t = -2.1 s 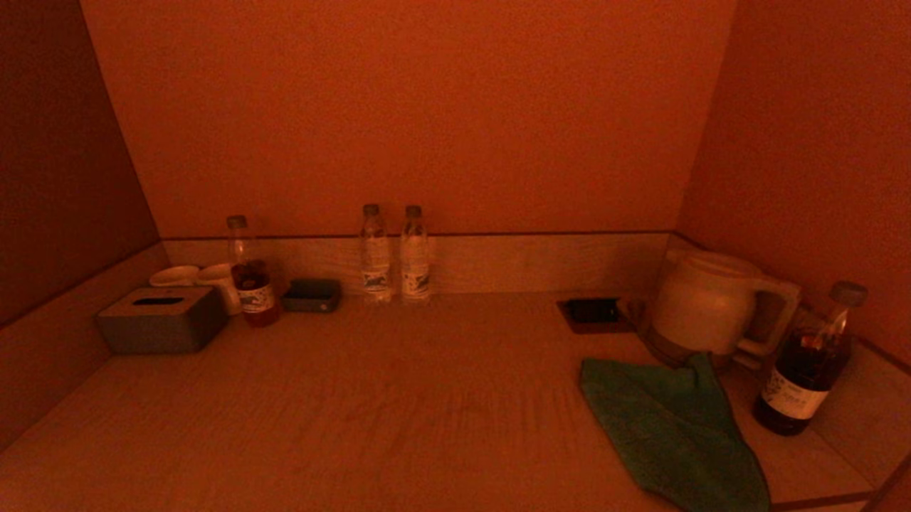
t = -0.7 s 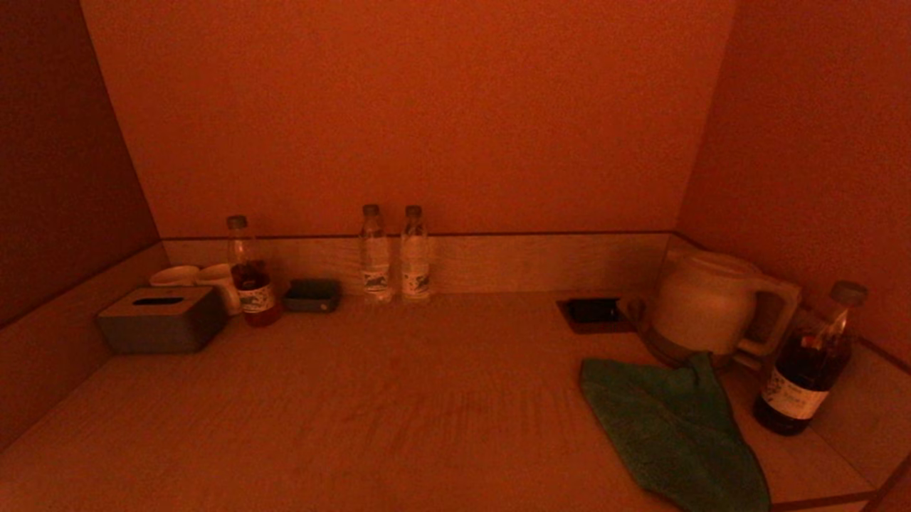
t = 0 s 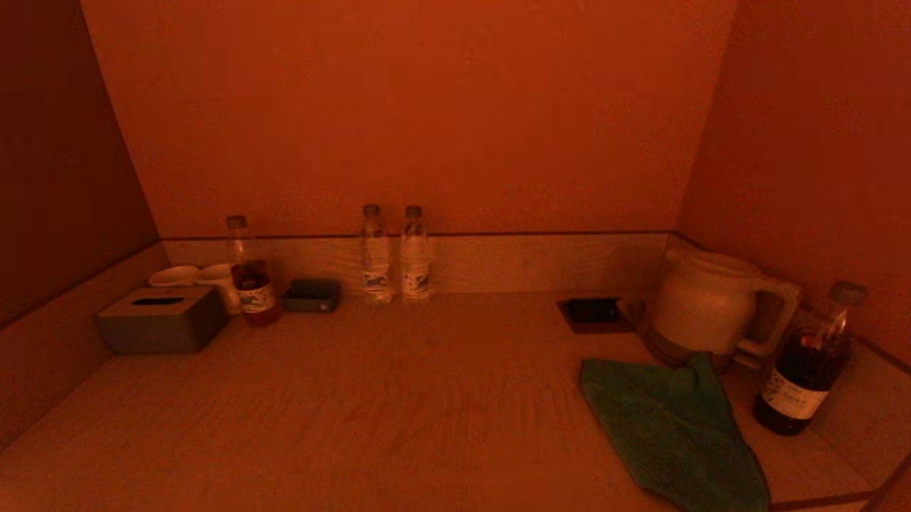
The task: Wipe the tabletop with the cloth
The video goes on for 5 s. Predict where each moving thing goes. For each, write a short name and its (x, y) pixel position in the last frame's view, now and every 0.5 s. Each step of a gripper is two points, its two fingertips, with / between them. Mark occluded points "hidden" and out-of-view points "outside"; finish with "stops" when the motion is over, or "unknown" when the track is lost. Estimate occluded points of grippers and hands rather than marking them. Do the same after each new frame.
green cloth: (678, 428) (678, 428) (678, 428) (678, 428) (678, 428) (678, 428) (678, 428) (674, 428) (661, 417) (615, 359) (579, 331)
robot's right gripper: outside (837, 411)/(837, 411) (715, 376)/(715, 376) (652, 380)/(678, 381) (628, 383)/(678, 386) (620, 393)/(679, 397) (639, 400)/(656, 401) (644, 400)/(645, 400) (644, 368)/(645, 368) (616, 298)/(617, 298) (586, 248)/(586, 248)

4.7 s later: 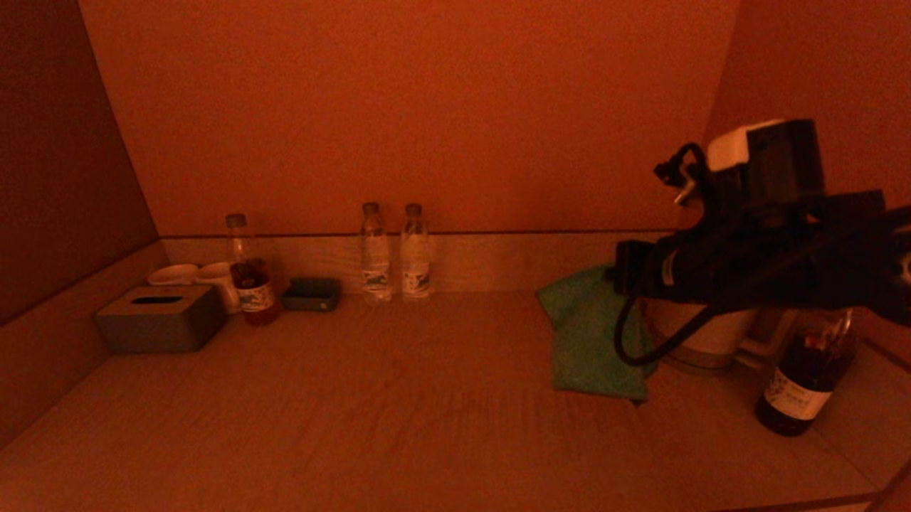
green cloth: (601, 330) (559, 331) (539, 332) (519, 333) (494, 336) (489, 336) (485, 342) (481, 345) (463, 349) (447, 356) (444, 354)
robot's right gripper: (605, 270)/(605, 270) (573, 268)/(574, 268) (544, 279)/(545, 279) (512, 278)/(512, 278) (491, 280)/(491, 280) (486, 279)/(486, 279) (477, 288)/(477, 288) (476, 288)/(476, 288) (447, 288)/(448, 288) (433, 301)/(434, 301) (431, 298)/(432, 298)

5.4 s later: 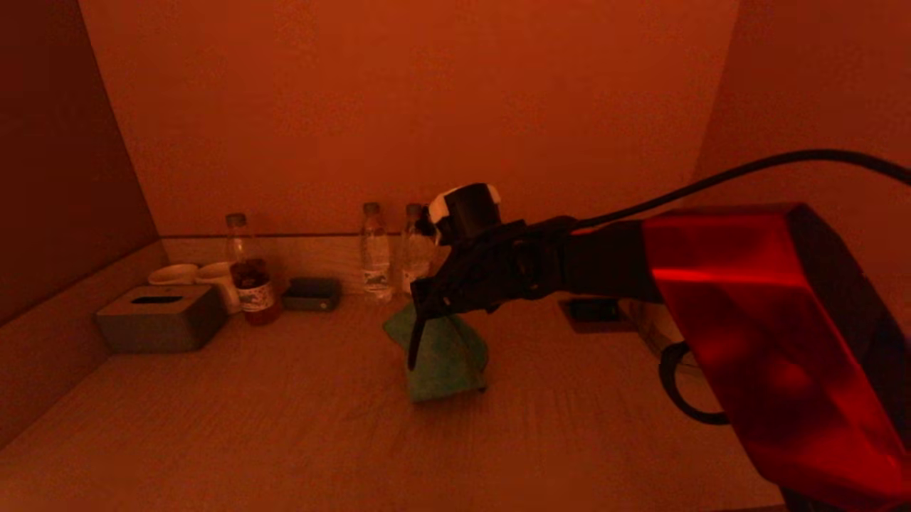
green cloth: (440, 350) (437, 355) (434, 361) (429, 373) (427, 376) (426, 377) (424, 379) (413, 386) (383, 401) (360, 425) (403, 394)
robot's right gripper: (426, 297)/(426, 297) (415, 301)/(416, 301) (411, 310)/(411, 310) (395, 340)/(395, 340) (395, 363)/(395, 363) (396, 368)/(397, 368) (402, 370)/(403, 370) (377, 378)/(377, 378) (334, 407)/(335, 406) (311, 431)/(311, 431) (375, 398)/(376, 398)

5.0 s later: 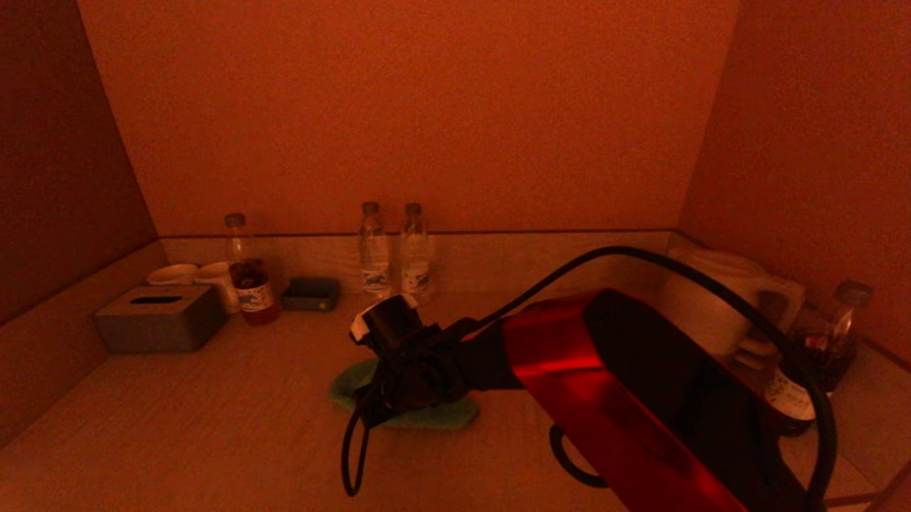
green cloth: (403, 394) (430, 379) (452, 369) (470, 363) (480, 363) (461, 385) (457, 394) (453, 399) (438, 413) (420, 429) (424, 422)
robot's right gripper: (375, 398)/(376, 398) (413, 377)/(413, 376) (424, 373)/(425, 373) (445, 357)/(446, 357) (448, 347)/(449, 347) (416, 362)/(416, 362) (415, 371)/(415, 370) (418, 391)/(419, 391) (405, 427)/(405, 426) (381, 440)/(381, 440) (396, 381)/(397, 381)

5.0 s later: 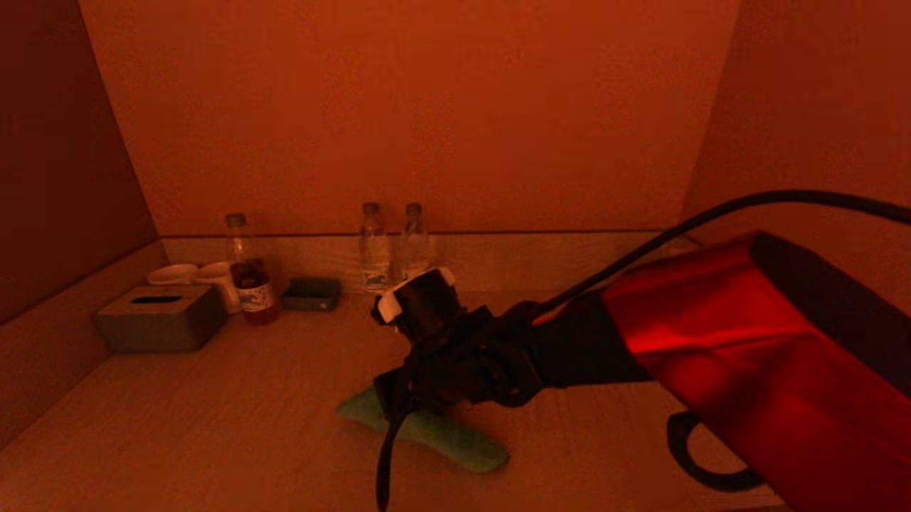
green cloth: (424, 422) (434, 404) (443, 406) (447, 414) (453, 423) (463, 430) (476, 411) (490, 378) (504, 346) (460, 311) (423, 306)
robot's right gripper: (396, 381)/(397, 381) (425, 357)/(425, 357) (442, 376)/(442, 376) (448, 387)/(448, 387) (455, 395)/(455, 395) (467, 402)/(467, 402) (495, 404)/(495, 404) (513, 357)/(514, 357) (495, 289)/(495, 289) (452, 248)/(452, 248) (421, 253)/(421, 253)

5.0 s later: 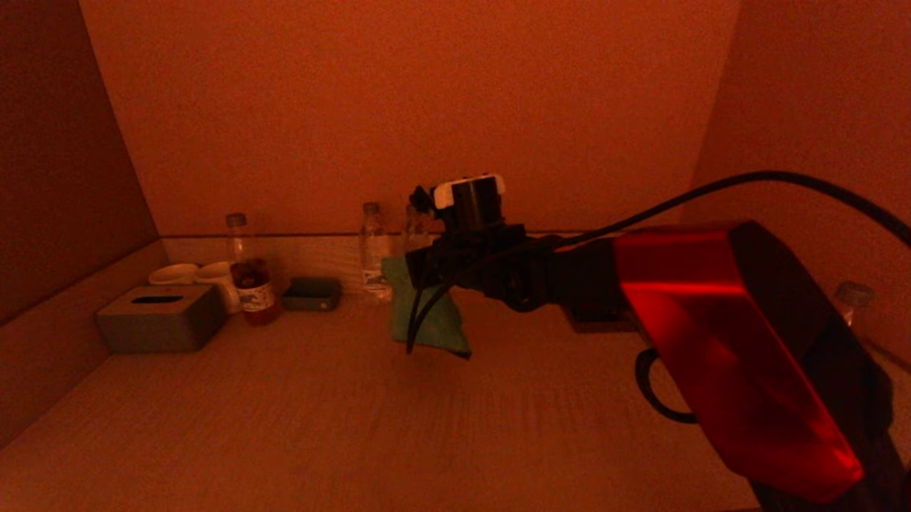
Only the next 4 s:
green cloth: (423, 306) (420, 331) (416, 346) (410, 355) (403, 364) (395, 380) (388, 403) (380, 425) (419, 432)
robot's right gripper: (421, 253)/(421, 253) (409, 289)/(409, 289) (405, 300)/(406, 299) (392, 331)/(392, 330) (387, 340)/(387, 339) (354, 377)/(355, 377) (333, 386)/(334, 386) (344, 382)/(345, 382) (400, 388)/(401, 388)

